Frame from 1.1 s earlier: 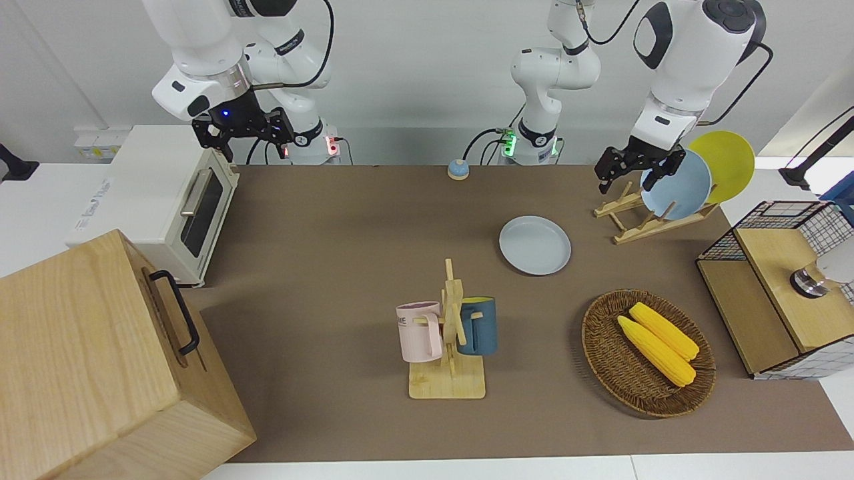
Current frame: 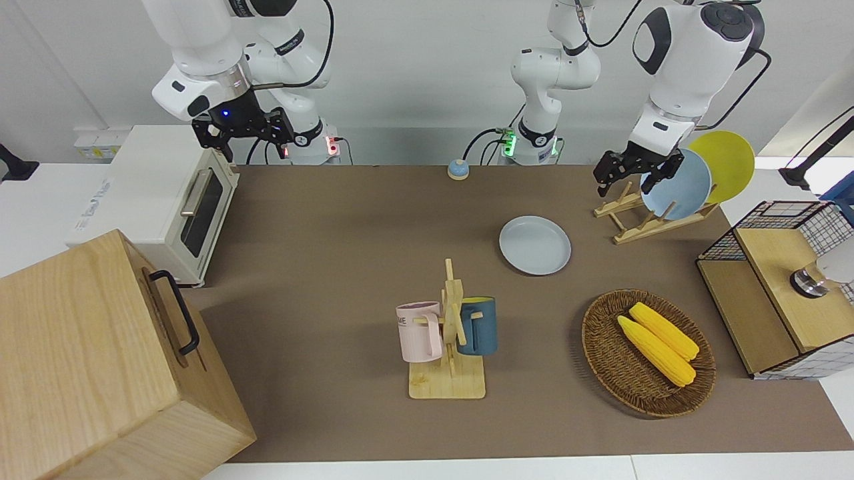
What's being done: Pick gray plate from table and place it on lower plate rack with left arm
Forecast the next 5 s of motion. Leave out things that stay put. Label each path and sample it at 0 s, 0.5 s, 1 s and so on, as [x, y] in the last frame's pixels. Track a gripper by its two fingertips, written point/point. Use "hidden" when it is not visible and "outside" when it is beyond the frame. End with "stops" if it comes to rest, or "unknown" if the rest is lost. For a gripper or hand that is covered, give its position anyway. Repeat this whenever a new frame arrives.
gray plate: [535, 245] [535, 245] [535, 245] [535, 245] [535, 245] [535, 244] [534, 243] [537, 244] [546, 227] [555, 206] [561, 201]
right gripper: [602, 193]/[645, 191] [598, 199]/[640, 196] [583, 217]/[622, 215] [563, 227]/[598, 224] [554, 235]/[575, 233] [556, 236]/[569, 235] [559, 236]/[565, 236] [566, 236]/[570, 234] [577, 218]/[581, 217] [589, 196]/[593, 196] [596, 191]/[600, 190]

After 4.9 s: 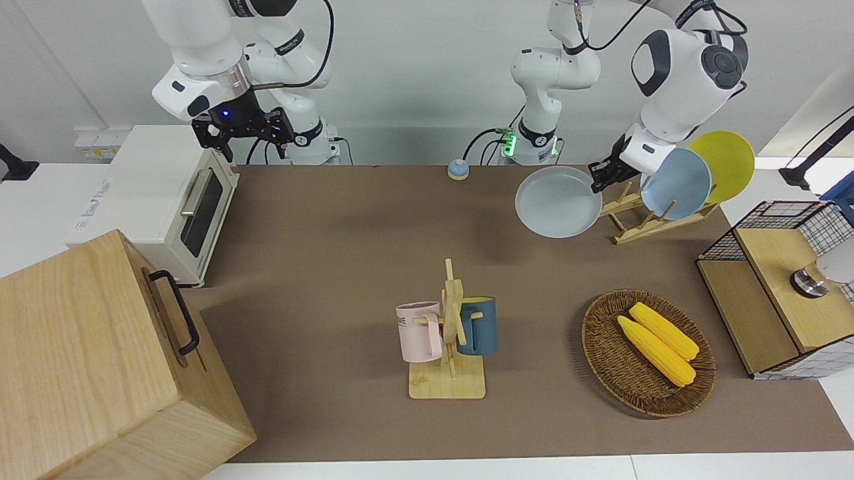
gray plate: [559, 201] [568, 199] [612, 186] [656, 176] [657, 182] [648, 194] [644, 201] [639, 204] stops
right gripper: [594, 192]/[598, 191] [603, 188]/[607, 188] [639, 169]/[643, 169] [674, 154]/[678, 154] [675, 160]/[679, 160] [662, 173]/[666, 173] [655, 180]/[659, 180] [650, 181]/[659, 183] [641, 180]/[663, 184] [637, 175]/[668, 180] [620, 182]/[657, 184]

